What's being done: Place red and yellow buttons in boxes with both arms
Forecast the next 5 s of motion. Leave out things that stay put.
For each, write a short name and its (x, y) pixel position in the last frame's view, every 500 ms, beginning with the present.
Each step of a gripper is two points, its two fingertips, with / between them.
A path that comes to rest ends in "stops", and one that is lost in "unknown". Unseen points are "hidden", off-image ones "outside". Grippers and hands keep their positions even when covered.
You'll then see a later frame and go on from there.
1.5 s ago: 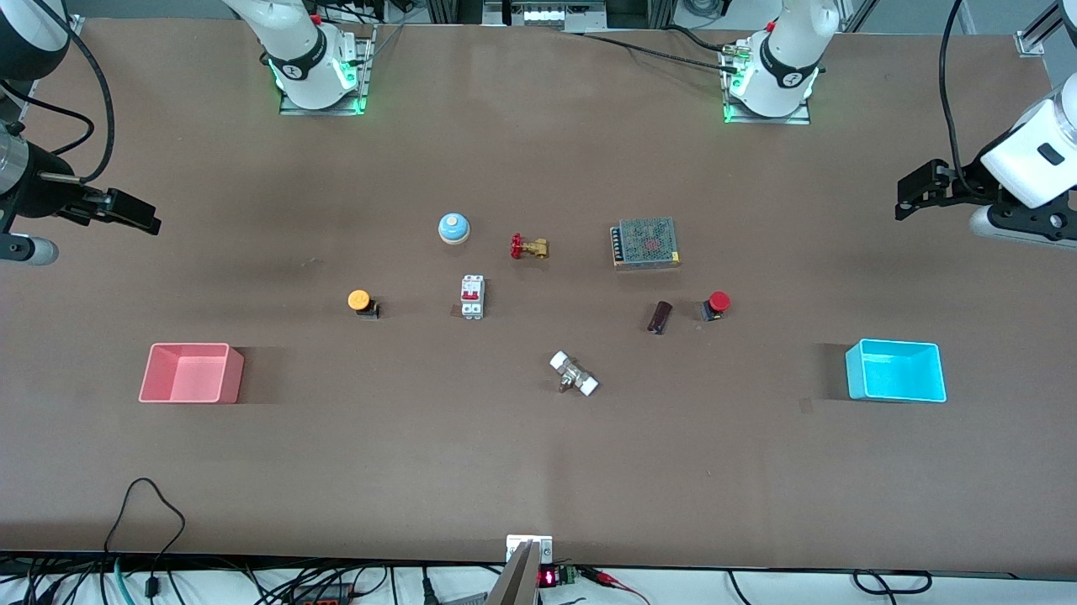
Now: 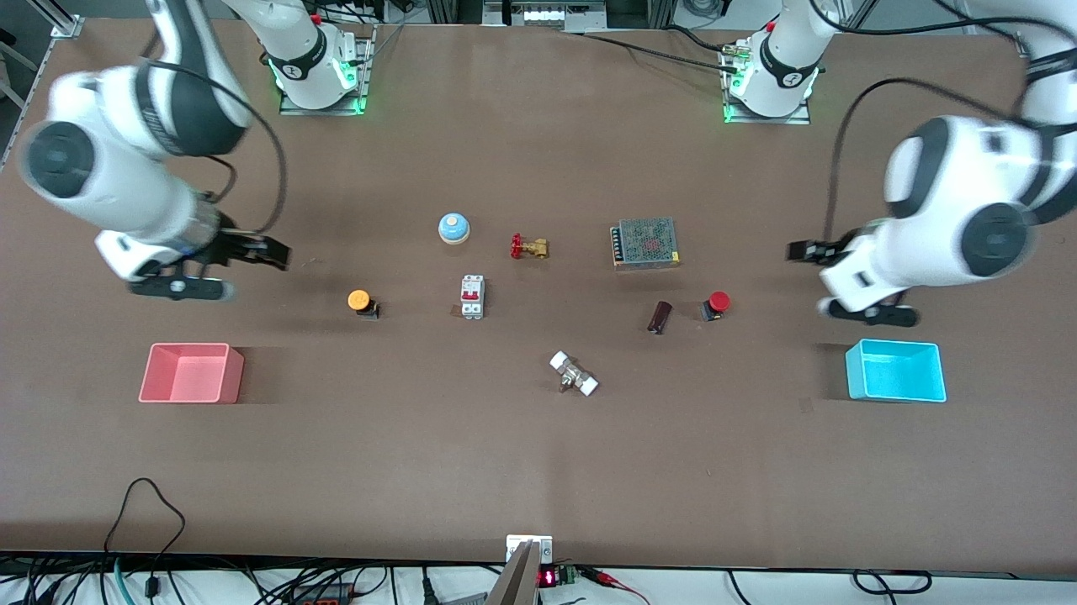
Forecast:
yellow push button: (363, 304) (363, 304) (363, 304) (363, 304) (363, 304) (363, 304) (363, 304) (361, 304) (266, 313) (203, 344) (165, 371)
red push button: (715, 306) hidden hidden hidden hidden hidden hidden (905, 367) (908, 374) (901, 369) (895, 365)
robot's left gripper: (798, 254)/(851, 261) (697, 283)/(744, 284) (690, 298)/(734, 299) (694, 316)/(736, 315) (700, 317)/(719, 316) (714, 315)/(732, 313) (805, 336)/(827, 337) (885, 373)/(906, 376) (891, 381)/(910, 384) (876, 374)/(894, 377) (872, 375)/(908, 379)
robot's right gripper: (227, 261)/(280, 265) (287, 281)/(336, 284) (314, 304)/(360, 304) (322, 300)/(367, 300) (332, 297)/(377, 296) (340, 300)/(382, 299) (353, 302)/(376, 300) (353, 306)/(369, 305) (257, 308)/(276, 308) (162, 334)/(181, 334) (164, 366)/(183, 365)

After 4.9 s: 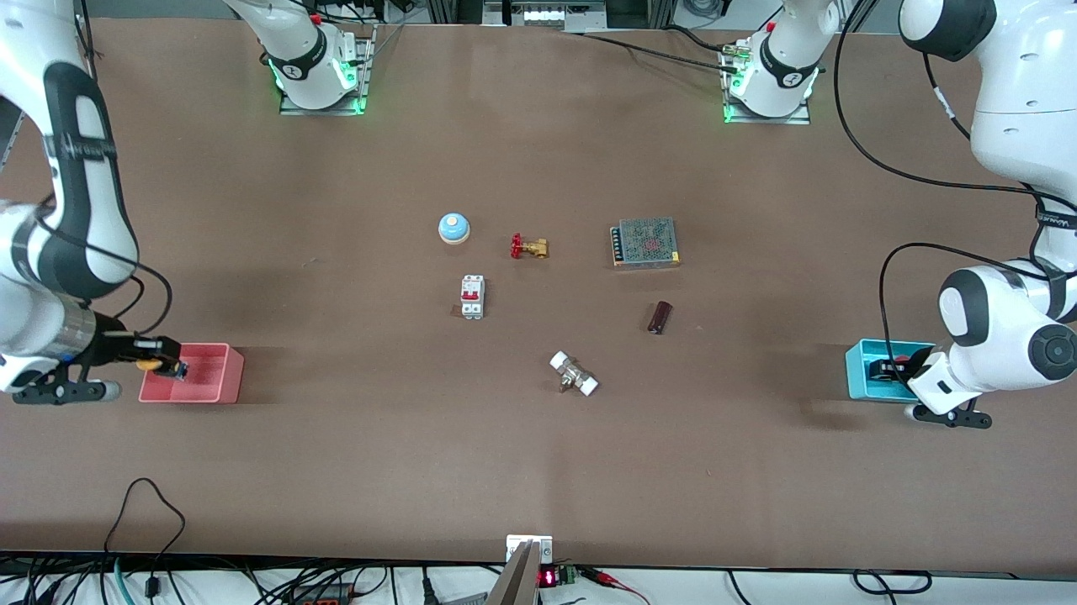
yellow push button: (158, 366) (178, 379) (188, 382) stops
robot's left gripper: (872, 375)/(899, 378) (883, 369)/(930, 375) (889, 327)/(944, 337) (887, 268)/(952, 276) (885, 255)/(955, 262) (885, 223)/(954, 229) stops
robot's right gripper: (156, 360)/(175, 359) (175, 371)/(193, 370) (186, 377)/(203, 377) (181, 376)/(209, 375) (173, 373)/(211, 371) (151, 359)/(198, 356) (100, 298)/(158, 293) (69, 224)/(136, 218) (87, 223)/(152, 217) stops

